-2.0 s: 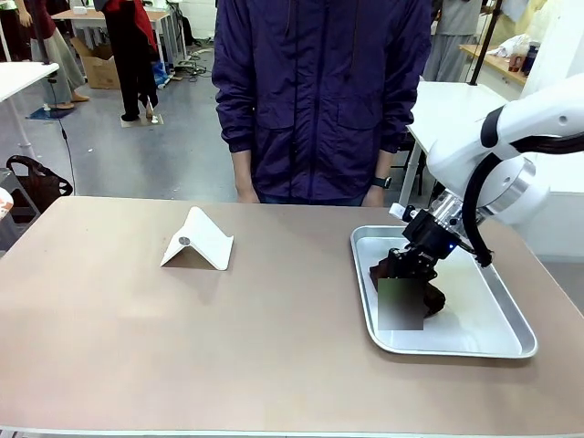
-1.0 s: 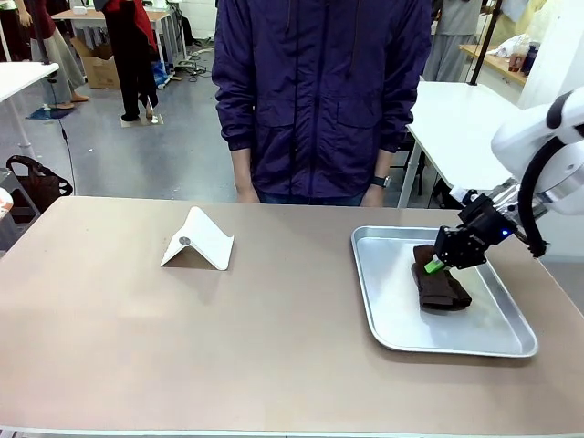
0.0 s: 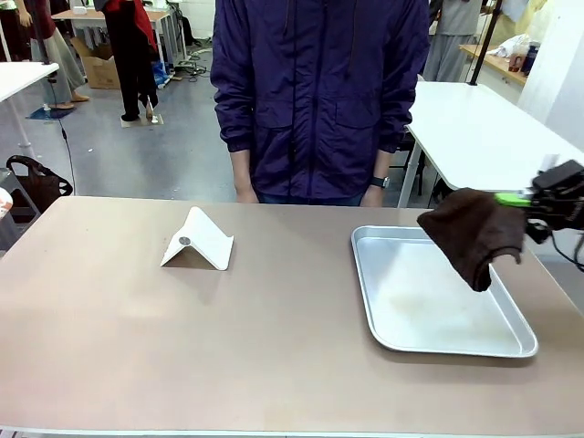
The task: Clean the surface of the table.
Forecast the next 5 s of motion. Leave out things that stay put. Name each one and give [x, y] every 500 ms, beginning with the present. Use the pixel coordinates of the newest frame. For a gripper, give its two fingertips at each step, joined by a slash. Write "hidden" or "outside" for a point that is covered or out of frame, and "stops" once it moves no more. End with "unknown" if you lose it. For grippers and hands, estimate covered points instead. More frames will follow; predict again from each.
brown cloth: [474, 233] [494, 243] [514, 253] [530, 261] [530, 261] [483, 244] [391, 230] [307, 226] [306, 257] [312, 268] [309, 271]
lint roller with black handle: [2, 203] [2, 203] [2, 203] [2, 203] [2, 203] [9, 193] [83, 183] [164, 180] [199, 199] [203, 210] [203, 213]
robot's left gripper: outside outside outside outside outside outside [38, 144]/[34, 156] [151, 151]/[144, 159] [183, 176]/[175, 182] [185, 181]/[177, 187] [188, 187]/[180, 192]
robot's right gripper: [496, 206]/[498, 202] [556, 233]/[559, 228] [554, 235]/[557, 230] [554, 235]/[557, 230] [554, 235]/[557, 230] [519, 225]/[522, 220] [373, 176]/[374, 172] [307, 202]/[306, 198] [308, 237]/[307, 234] [312, 243]/[311, 240] [308, 247]/[307, 244]

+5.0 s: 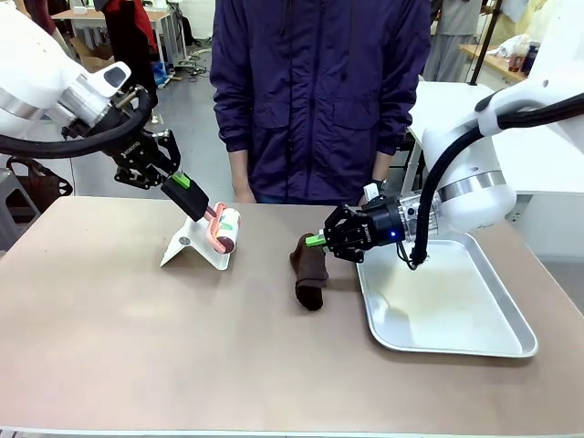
brown cloth: [309, 271] [308, 273] [309, 274] [309, 275] [310, 277] [310, 280] [319, 283] [326, 286] stops
lint roller with black handle: [203, 213] [203, 218] [206, 226] stops
robot's left gripper: [188, 187]/[180, 192] [190, 193]/[182, 198] [196, 201]/[187, 205] [198, 202]/[189, 205] [206, 197]/[178, 207] [204, 198]/[177, 207] [198, 185]/[161, 199] [178, 183]/[139, 199] [122, 191]/[87, 216] [29, 186]/[18, 226] [13, 201]/[19, 244]
robot's right gripper: [308, 247]/[307, 244] [308, 250]/[306, 247] [309, 252]/[308, 249] [309, 252]/[308, 249] [312, 259]/[307, 245] [315, 264]/[307, 242] [331, 269]/[315, 236] [349, 273]/[313, 254] [368, 256]/[327, 237] [412, 285]/[383, 247] [493, 245]/[504, 191]

